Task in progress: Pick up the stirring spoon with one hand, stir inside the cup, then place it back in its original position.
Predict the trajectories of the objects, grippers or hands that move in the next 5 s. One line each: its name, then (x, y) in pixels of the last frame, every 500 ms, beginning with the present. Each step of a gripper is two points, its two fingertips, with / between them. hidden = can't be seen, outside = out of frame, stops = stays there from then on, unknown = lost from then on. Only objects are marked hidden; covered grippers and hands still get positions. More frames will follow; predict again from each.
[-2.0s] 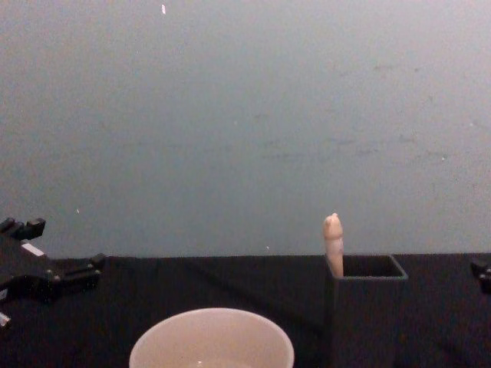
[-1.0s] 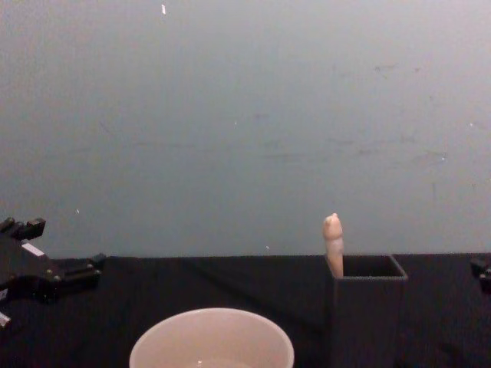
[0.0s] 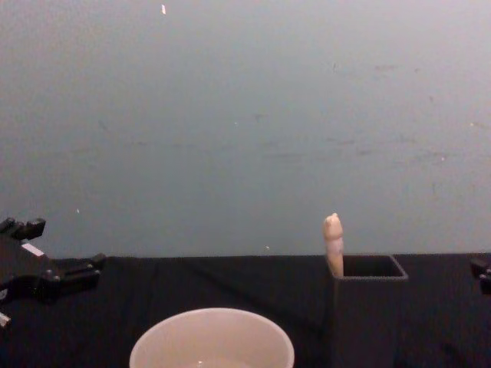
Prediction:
spoon with bear-shaped beige handle: (340, 295) (340, 295) (340, 295) (340, 295) (340, 295) (340, 295) (340, 295) (340, 295) (342, 295) (344, 295) (347, 283)
robot's right gripper: (480, 266)/outside (461, 248)/outside (398, 237)/(453, 214) (328, 246)/(383, 226) (307, 252)/(363, 233) (301, 254)/(357, 234) (309, 255)/(360, 232) (304, 255)/(355, 234) (306, 254)/(351, 235) (317, 249)/(341, 240) (326, 247)/(336, 243)

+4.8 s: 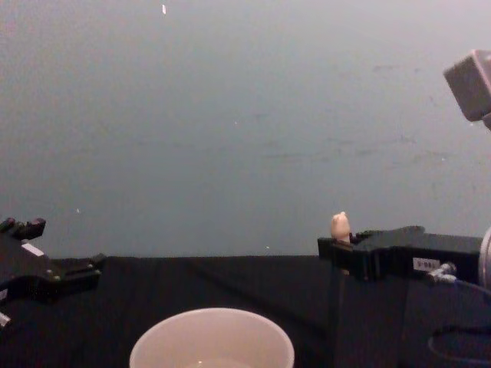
spoon with bear-shaped beige handle: (346, 294) (348, 266) (349, 238) (361, 185) (375, 128) (333, 147) (260, 217) (220, 271) (220, 286) (229, 293) (237, 300)
robot's right gripper: (326, 247)/(336, 243) (326, 244)/(336, 240) (331, 203)/(341, 199) (350, 122)/(360, 121) (373, 67)/(385, 67) (331, 77)/(344, 76) (245, 147)/(259, 144) (205, 214)/(218, 209) (191, 247)/(204, 242) (199, 254)/(211, 248) (228, 250)/(240, 244)

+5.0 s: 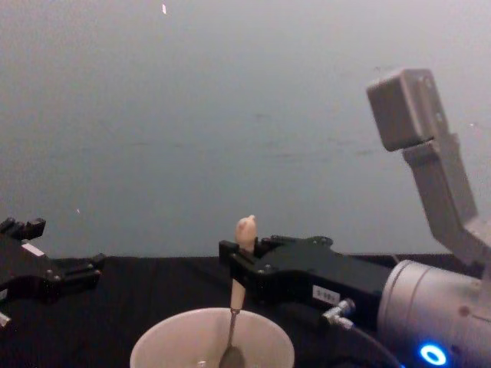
spoon with bear-shaped beige handle: (237, 300) (241, 313) (235, 323) (201, 318) (207, 303) (237, 297) (237, 309) (209, 312) (199, 301) (230, 293) (239, 306)
robot's right gripper: (228, 250)/(240, 244) (238, 264)/(250, 258) (226, 266)/(239, 260) (188, 264)/(201, 257) (194, 251)/(207, 245) (227, 242)/(240, 236) (229, 257)/(241, 250) (190, 260)/(204, 253) (187, 247)/(200, 242) (218, 241)/(231, 235) (238, 251)/(250, 245)

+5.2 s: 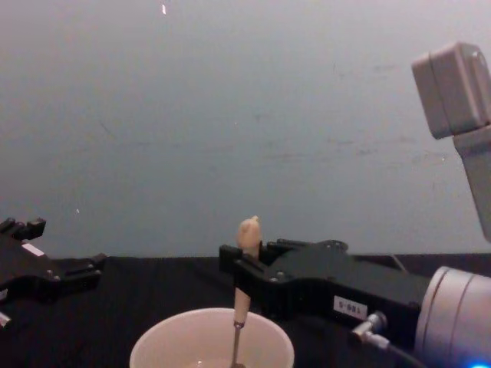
spoon with bear-shaped beige handle: (242, 311) (205, 309) (198, 293) (217, 282) (232, 251) (279, 172) (356, 131) (385, 163) (377, 211) (368, 255) (360, 284)
robot's right gripper: (229, 254)/(242, 248) (191, 252)/(205, 245) (183, 239)/(197, 233) (206, 232)/(219, 227) (221, 209)/(234, 205) (272, 95)/(285, 94) (361, 61)/(375, 60) (380, 101)/(394, 100) (372, 145)/(386, 143) (353, 213)/(366, 210) (348, 231)/(361, 228)

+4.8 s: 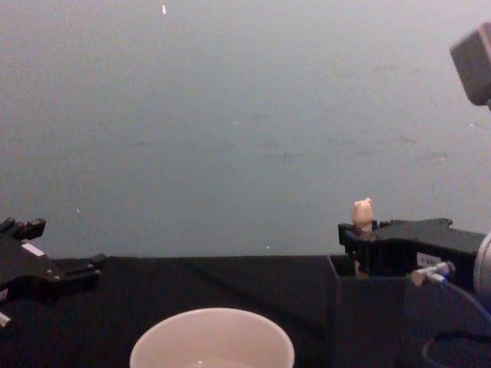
spoon with bear-shaped beige handle: (361, 282) (357, 289) (353, 294) stops
robot's right gripper: (347, 232)/(361, 228) (346, 230)/(363, 225) (329, 232)/(377, 220) (321, 234)/(387, 218) (382, 162)/(449, 151) (422, 259)/(485, 241) (423, 297)/(485, 276) (423, 293)/(485, 273) stops

